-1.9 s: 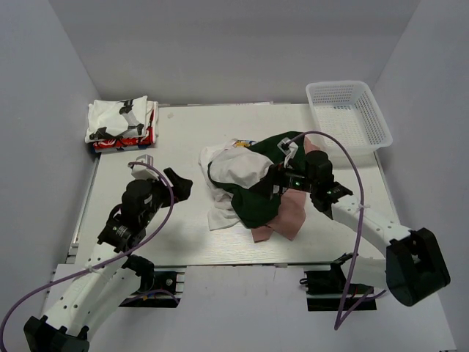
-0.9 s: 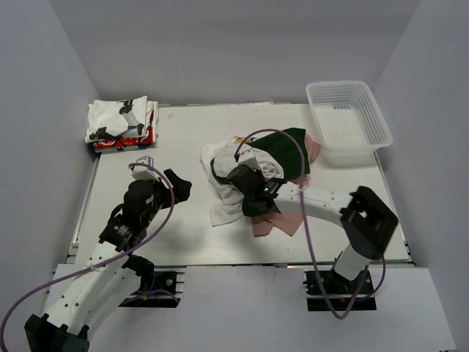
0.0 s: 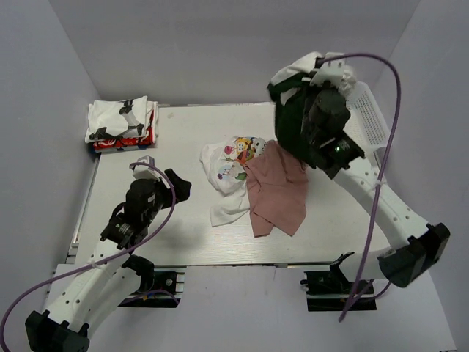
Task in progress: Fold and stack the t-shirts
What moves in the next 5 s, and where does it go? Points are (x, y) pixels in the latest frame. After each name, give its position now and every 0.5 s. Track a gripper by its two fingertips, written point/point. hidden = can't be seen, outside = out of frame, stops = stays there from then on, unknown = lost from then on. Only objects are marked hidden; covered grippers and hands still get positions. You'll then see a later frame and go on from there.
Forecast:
green and white t-shirt: (308, 105) (337, 98) (352, 104) (344, 121) stops
pink t-shirt: (281, 182) (281, 182) (281, 182) (281, 182) (280, 182) (288, 155) (352, 72) (364, 94) (354, 116) stops
robot's left gripper: (168, 189)/(190, 183) (167, 191)/(188, 184) (168, 193)/(189, 186) (177, 192)/(197, 186) (177, 191)/(197, 185) (175, 193)/(196, 187) (172, 196)/(193, 189) (175, 204)/(197, 197) (190, 214)/(211, 211) (216, 218)/(221, 218) (207, 208)/(207, 208)
robot's right gripper: (319, 78)/(321, 78) (387, 15)/(389, 15) (342, 109)/(364, 115) (298, 100)/(321, 100) (281, 161)/(299, 159) (294, 126)/(294, 126) (377, 19)/(377, 19) (378, 51)/(378, 51) (343, 114)/(366, 119) (300, 115)/(323, 117) (286, 155)/(307, 161)

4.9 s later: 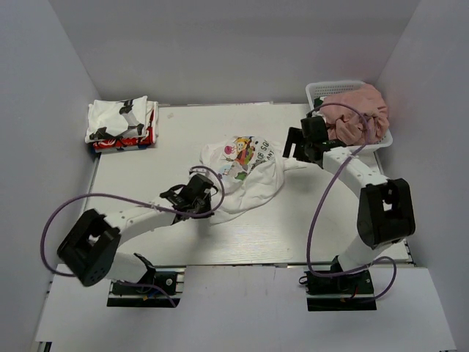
white t-shirt with cartoon print: (247, 175) (240, 174) (243, 159) (249, 138) (240, 178) (250, 230) stops
robot's left gripper: (211, 212)/(211, 212) (198, 204)/(198, 204) (181, 144)/(181, 144) (78, 114)/(78, 114) (72, 130)/(72, 130) (149, 182)/(172, 169) (215, 211)/(239, 215) (257, 273)/(274, 291) (248, 293)/(255, 301) (244, 259)/(244, 259) (214, 190)/(214, 190)
robot's right gripper: (287, 154)/(308, 158) (283, 160)/(299, 166) (304, 137)/(304, 137) (396, 78)/(396, 78) (401, 95)/(401, 95) (314, 170)/(336, 178) (317, 178)/(339, 188) (317, 185)/(337, 196) (316, 184)/(336, 196) (319, 187)/(339, 198) (316, 183)/(335, 195)

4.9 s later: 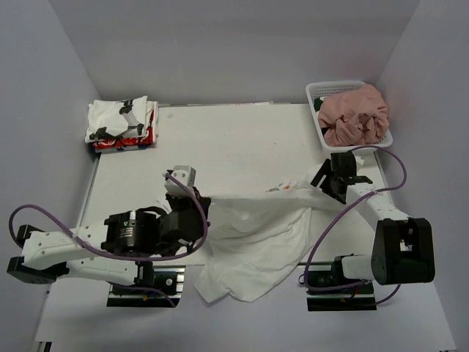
white t-shirt with cartoon print: (251, 235) (249, 230) (244, 226) (242, 217) (256, 180) (250, 180) (266, 195) (235, 202) (231, 194) (231, 191) (233, 181)
robot's left gripper: (211, 199)/(211, 199) (215, 172)/(215, 172) (205, 154)/(205, 154) (196, 137)/(196, 137) (125, 97)/(125, 97) (66, 116)/(66, 116) (180, 96)/(180, 96) (155, 129)/(175, 123) (161, 139)/(184, 133) (170, 162)/(191, 157) (167, 149)/(186, 142)
robot's right gripper: (317, 184)/(335, 195) (316, 187)/(334, 198) (321, 201)/(337, 211) (332, 182)/(332, 182) (411, 84)/(411, 84) outside (355, 64)/(355, 64) (282, 118)/(302, 117) (285, 138)/(306, 140) (287, 175)/(308, 178) (287, 152)/(307, 152)

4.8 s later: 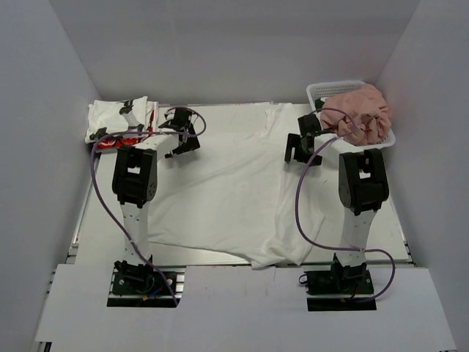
white t-shirt with cartoon print: (232, 186) (234, 173) (234, 172) (234, 172) (234, 172) (228, 164) (226, 161) (227, 163) (229, 164) (231, 169) (234, 177)
robot's left gripper: (171, 155)/(191, 149) (167, 141)/(186, 134) (177, 155)/(200, 148) (182, 211)/(204, 203) (180, 209)/(202, 201) (176, 199)/(198, 191) (167, 193)/(189, 183) (163, 197)/(185, 187) (164, 194)/(186, 185) (167, 191)/(189, 181) (168, 192)/(190, 183)
robot's right gripper: (289, 162)/(309, 165) (285, 147)/(304, 142) (274, 171)/(296, 168) (273, 238)/(294, 234) (277, 222)/(277, 222) (261, 178)/(261, 178) (252, 175)/(269, 170) (259, 167)/(276, 165) (267, 167)/(267, 167) (301, 220)/(301, 220) (308, 234)/(323, 238)

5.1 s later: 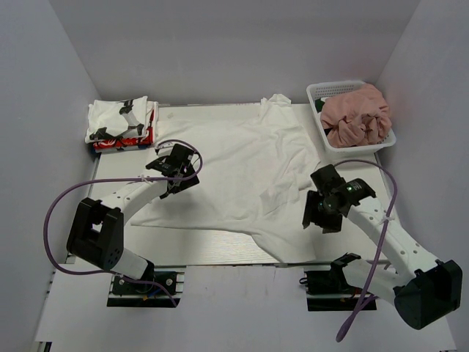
robot's left gripper: (168, 192)/(190, 183) (170, 184)/(191, 175) (166, 184)/(187, 174) (172, 165)/(193, 156) (181, 167)/(201, 160) (180, 167)/(200, 159) (169, 154)/(189, 145) (163, 156)/(181, 147) (164, 151)/(182, 142) (141, 183)/(160, 168) (137, 218)/(151, 201)
robot's right gripper: (304, 227)/(322, 231) (268, 208)/(288, 209) (291, 225)/(311, 236) (276, 201)/(296, 206) (277, 202)/(296, 210) (294, 226)/(312, 239) (279, 170)/(301, 175) (276, 158)/(296, 159) (276, 137)/(294, 137) (262, 149)/(283, 146) (275, 193)/(298, 192)

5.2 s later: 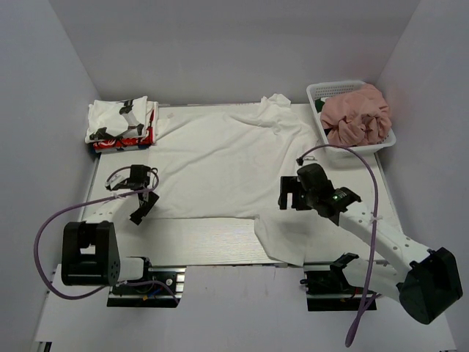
white t-shirt with cartoon print: (235, 171) (235, 171) (236, 173) (236, 176) (237, 180) (237, 171) (236, 161) (234, 155) stops
robot's left gripper: (139, 219)/(150, 205) (145, 210)/(145, 210) (145, 215)/(145, 215) (146, 218)/(146, 218) (148, 228)/(148, 228) (150, 201)/(150, 201) (151, 177)/(151, 177) (149, 171)/(152, 166) (143, 175)/(157, 157) (143, 190)/(159, 172) (139, 185)/(155, 167)
robot's right gripper: (279, 202)/(301, 201) (279, 235)/(302, 232) (283, 255)/(289, 253) (292, 250)/(292, 250) (298, 251)/(298, 251) (292, 195)/(292, 195) (297, 164)/(297, 164) (296, 146)/(297, 146) (274, 159)/(294, 159) (268, 173)/(286, 174) (250, 123)/(268, 126)

